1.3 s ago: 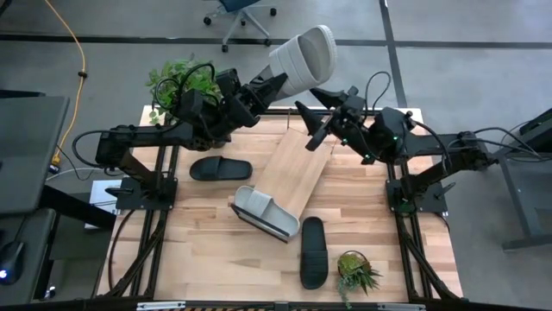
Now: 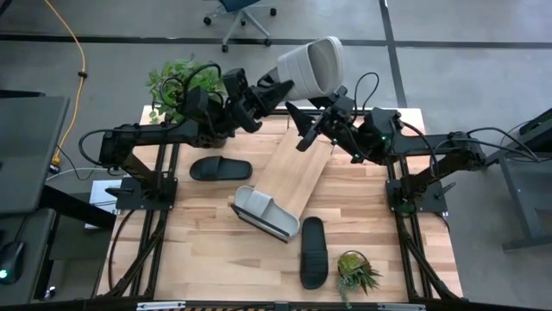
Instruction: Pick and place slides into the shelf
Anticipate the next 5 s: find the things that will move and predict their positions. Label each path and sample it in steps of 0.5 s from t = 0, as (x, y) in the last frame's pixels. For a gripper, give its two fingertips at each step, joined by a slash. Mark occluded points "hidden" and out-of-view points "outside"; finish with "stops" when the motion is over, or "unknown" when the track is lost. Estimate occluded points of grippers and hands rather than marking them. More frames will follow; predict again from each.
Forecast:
light gray slide sandal: (304, 70) (313, 67) (322, 63) (331, 60) (324, 97) (317, 134) (307, 150) (296, 166) (285, 181) stops
robot's left gripper: (293, 82)/(293, 82) (294, 84)/(294, 84) (296, 84)/(295, 85) (299, 85)/(297, 90) (299, 142)/(293, 148) (285, 201)/(283, 207) (266, 204)/(266, 209) (251, 211)/(252, 215) stops
robot's right gripper: (287, 102)/(299, 88) (290, 99)/(297, 90) (298, 94)/(302, 89) (321, 78)/(324, 75) (343, 103)/(345, 100) (327, 151)/(328, 149) (316, 178)/(316, 176) (308, 185)/(308, 183) (300, 187)/(301, 185) (297, 189)/(297, 187) (294, 187)/(295, 185)

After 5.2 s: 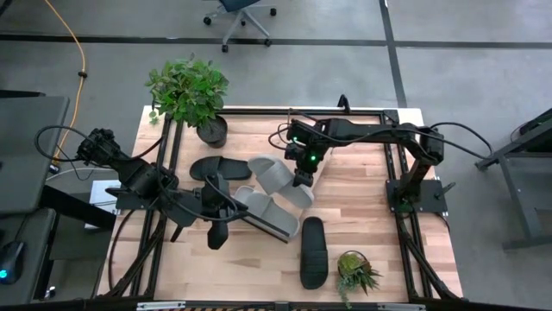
robot's left gripper: (248, 209)/(248, 214) (247, 193)/(248, 197) (254, 175)/(256, 179) (259, 179)/(262, 192) (262, 172)/(266, 185) (268, 179)/(270, 186) (269, 181)/(269, 182) (268, 181)/(268, 181) (269, 177)/(269, 177) (270, 177)/(270, 177) (274, 178)/(274, 178)
robot's right gripper: (294, 186)/(294, 184) (296, 187)/(297, 185) (298, 188)/(298, 186) (297, 188)/(297, 186) (294, 185)/(294, 183) (294, 185)/(294, 182) (294, 184)/(294, 181) (294, 177)/(294, 169) (308, 157)/(309, 148) (321, 146)/(323, 137) (322, 146)/(324, 137)

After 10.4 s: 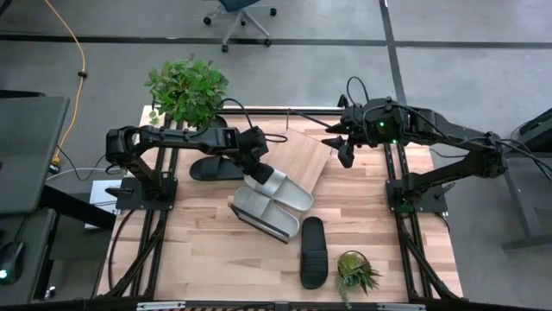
robot's left gripper: (265, 179)/(266, 180) (264, 178)/(265, 179) (264, 180)/(266, 181) (265, 178)/(270, 181) (261, 178)/(267, 182) (258, 173)/(264, 178) (248, 173)/(253, 179) (240, 182)/(246, 188) (235, 198)/(240, 205) (226, 214)/(229, 222) (223, 218)/(226, 227)
robot's right gripper: (322, 141)/(325, 132) (318, 144)/(321, 135) (318, 144)/(321, 135) (318, 144)/(321, 135) (318, 144)/(321, 135) (319, 145)/(322, 136) (328, 162)/(330, 153) (326, 210)/(326, 202) (321, 237)/(320, 230) (317, 254)/(317, 247) (315, 259)/(316, 252)

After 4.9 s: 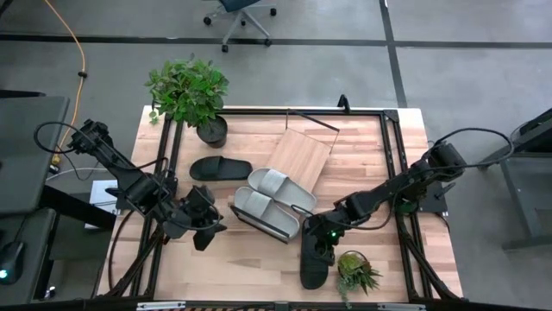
black slide sandal: (314, 253) (314, 253) (314, 253) (314, 254) (314, 254) (315, 252) (319, 249) (324, 249) (322, 238) (321, 219) (319, 201)
robot's left gripper: (223, 218)/(226, 227) (223, 218)/(226, 227) (222, 217)/(225, 226) (221, 217)/(225, 226) (221, 217)/(225, 226) (220, 216)/(224, 225) (220, 215)/(223, 225) (220, 215)/(223, 224) (222, 212)/(226, 221) (245, 202)/(248, 209) (260, 176)/(263, 179)
robot's right gripper: (315, 260)/(316, 253) (314, 255)/(315, 248) (315, 257)/(316, 250) (316, 260)/(316, 254) (315, 258)/(315, 258) (316, 259)/(316, 259) (319, 256)/(319, 256) (324, 258)/(324, 258) (322, 250)/(322, 250) (322, 230)/(322, 230) (325, 212)/(325, 212)

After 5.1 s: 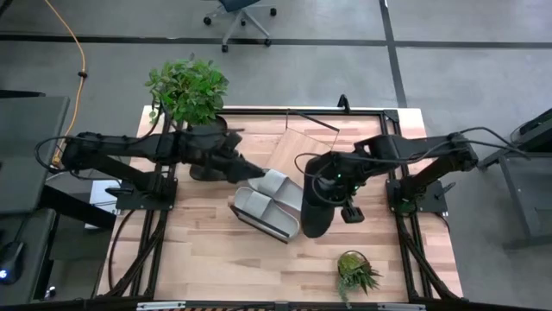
black slide sandal: (318, 198) (309, 194) (307, 195) (306, 196) (304, 195) (302, 193) (301, 193) (300, 193) (299, 191) (298, 193) (307, 179)
robot's left gripper: (263, 172)/(265, 175) (275, 162)/(277, 164) (291, 166)/(292, 168) (294, 167)/(297, 170) (289, 164)/(292, 168) (291, 164)/(295, 168) (292, 165)/(295, 168) (294, 165)/(295, 166) (294, 165)/(295, 166) (293, 164)/(294, 165) (299, 146)/(301, 147)
robot's right gripper: (325, 209)/(325, 209) (315, 206)/(315, 206) (310, 205)/(310, 205) (311, 205)/(311, 205) (310, 205)/(310, 205) (308, 205)/(308, 205) (307, 205)/(307, 205) (307, 205)/(307, 205) (306, 203)/(306, 203) (300, 192)/(297, 184) (317, 142)/(319, 133)

